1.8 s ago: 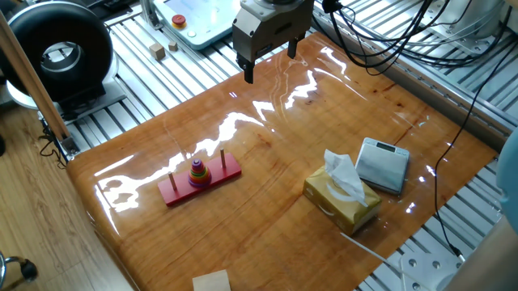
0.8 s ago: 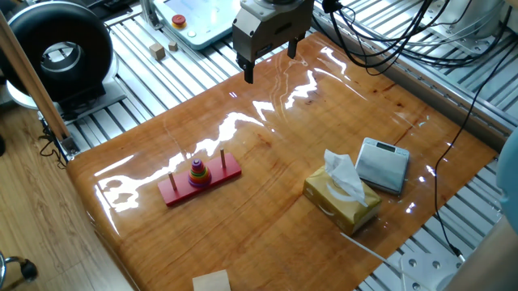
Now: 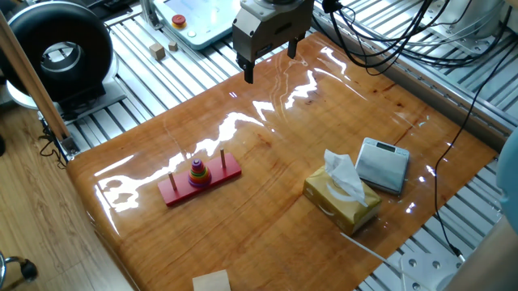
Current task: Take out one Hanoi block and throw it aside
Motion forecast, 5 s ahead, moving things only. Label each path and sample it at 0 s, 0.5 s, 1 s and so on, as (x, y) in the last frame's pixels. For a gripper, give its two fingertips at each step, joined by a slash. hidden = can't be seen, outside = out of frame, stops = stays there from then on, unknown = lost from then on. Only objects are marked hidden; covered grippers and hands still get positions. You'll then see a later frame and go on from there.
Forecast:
robot gripper: (249, 82)/(291, 57) (264, 79)/(303, 60) (271, 76)/(295, 65) (274, 75)/(291, 68) (274, 75)/(291, 68) (270, 74)/(280, 70) (268, 73)/(274, 71) (268, 73)/(274, 71) (210, 94)/(227, 89) (171, 117)/(196, 108) (172, 126)/(197, 116)

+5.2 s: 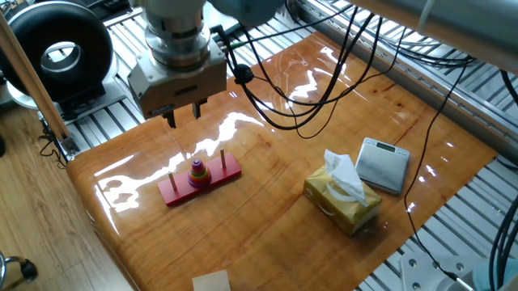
robot gripper: (173, 128)/(197, 118) (173, 128)/(197, 118) (178, 129)/(201, 120) (178, 129)/(201, 120) (178, 129)/(201, 120) (178, 129)/(201, 120) (184, 138)/(205, 126) (184, 138)/(205, 126) (182, 142)/(203, 130) (181, 148)/(199, 138) (184, 149)/(197, 142)

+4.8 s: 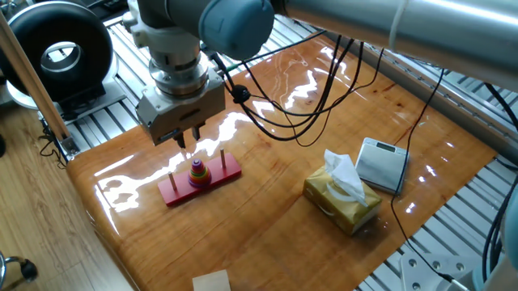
robot gripper: (183, 148)/(197, 140) (185, 151)/(197, 145) (181, 156)/(200, 145) (181, 158)/(201, 147) (182, 161)/(201, 150) (182, 163)/(202, 151) (182, 164)/(202, 152) (182, 165)/(202, 153) (183, 165)/(201, 153) (185, 164)/(199, 155) (187, 164)/(199, 158)

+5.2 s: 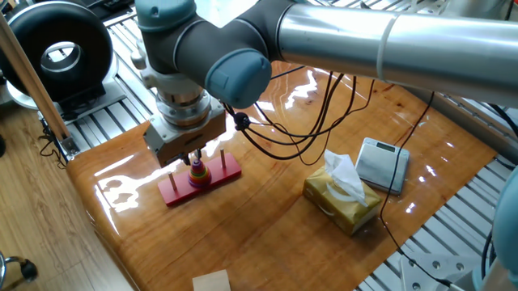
small purple ring: (197, 163) (197, 163) (197, 163) (197, 163) (197, 163) (196, 161) (196, 156) (198, 152) (210, 133) (235, 112) (235, 112)
robot gripper: (188, 165)/(199, 158) (190, 167)/(202, 160) (190, 167)/(202, 160) (190, 167)/(202, 160) (191, 167)/(202, 160) (190, 164)/(200, 158) (190, 159)/(201, 154) (192, 156)/(202, 150) (204, 136)/(214, 130) (229, 116)/(239, 110) (229, 116)/(239, 110)

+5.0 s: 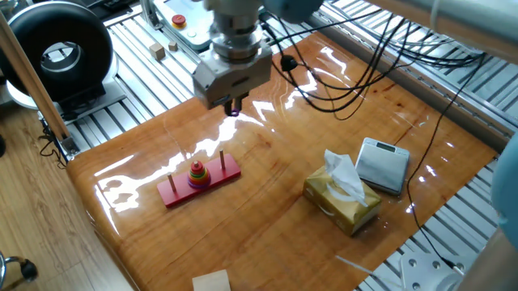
small purple ring: (235, 112) (235, 112) (257, 119) (257, 126) (257, 126) (257, 130) (259, 138) (265, 138) (265, 138) (265, 138) (257, 133)
robot gripper: (229, 116)/(239, 110) (229, 116)/(239, 110) (252, 122)/(261, 116) (252, 129)/(261, 124) (252, 129)/(261, 124) (252, 133)/(261, 127) (254, 141)/(263, 135) (261, 141)/(269, 136) (261, 141)/(269, 136) (261, 141)/(269, 136) (252, 135)/(261, 130)

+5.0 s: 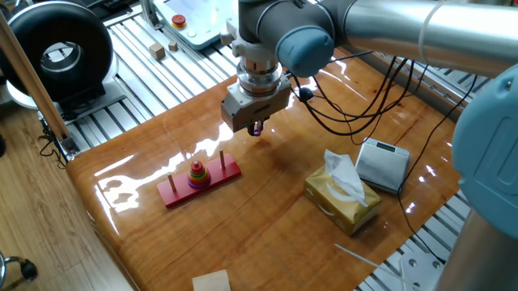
robot gripper: (252, 135)/(261, 130) (247, 132)/(256, 127) (247, 132)/(256, 127) (247, 134)/(255, 129) (247, 136)/(255, 131) (247, 136)/(255, 131) (247, 136)/(255, 131) (244, 136)/(254, 130) stops

